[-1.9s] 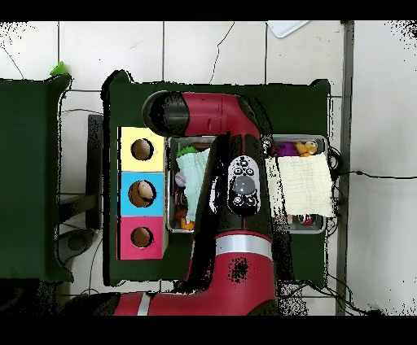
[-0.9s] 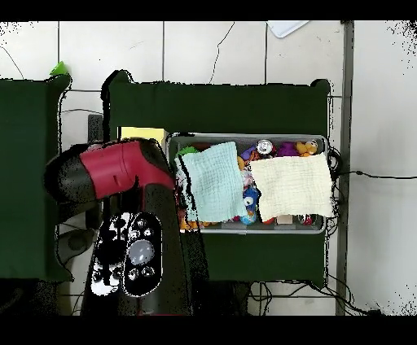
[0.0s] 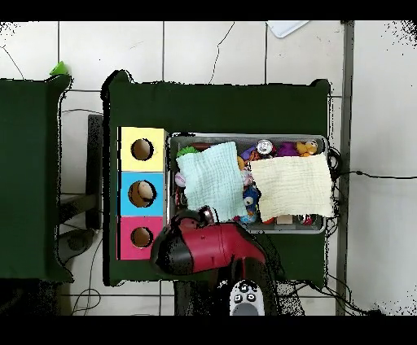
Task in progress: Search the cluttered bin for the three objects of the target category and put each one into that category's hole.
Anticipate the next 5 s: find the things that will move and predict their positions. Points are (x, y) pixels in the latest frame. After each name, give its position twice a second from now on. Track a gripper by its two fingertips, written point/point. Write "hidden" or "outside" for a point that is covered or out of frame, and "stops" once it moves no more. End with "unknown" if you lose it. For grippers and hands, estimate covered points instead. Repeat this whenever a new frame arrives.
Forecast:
yellow, blue and pink sorting box: (143, 193) (141, 193) (143, 193) (143, 193) (143, 193) (142, 193) (138, 193) (133, 193) stops
gripper: (195, 210)/(207, 206) (173, 232)/(184, 225) (176, 237)/(186, 231) (178, 237)/(187, 230) (178, 237)/(187, 230) (177, 238)/(187, 232) (171, 239)/(181, 233) (159, 242)/(168, 235) (156, 247)/(166, 240) stops

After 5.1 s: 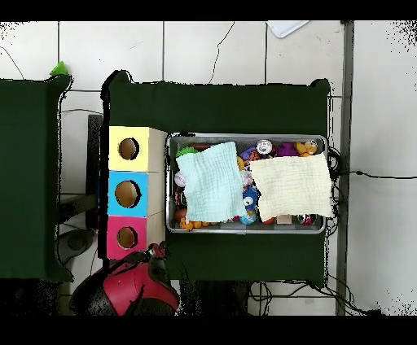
yellow, blue and pink sorting box: (134, 193) (136, 193) (143, 193) stops
gripper: (156, 248)/(166, 241) (152, 250)/(162, 243) (132, 259)/(143, 252) (127, 261)/(138, 254) (123, 264)/(132, 256) (121, 265)/(131, 257) (121, 265)/(130, 257) (116, 263)/(126, 255) (112, 260)/(121, 252) stops

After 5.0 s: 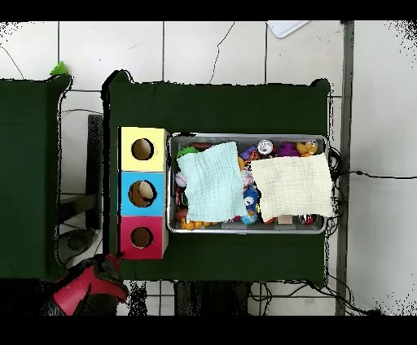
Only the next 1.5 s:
gripper: (113, 261)/(121, 252) (97, 263)/(104, 254) (68, 277)/(73, 267) (55, 279)/(60, 268)

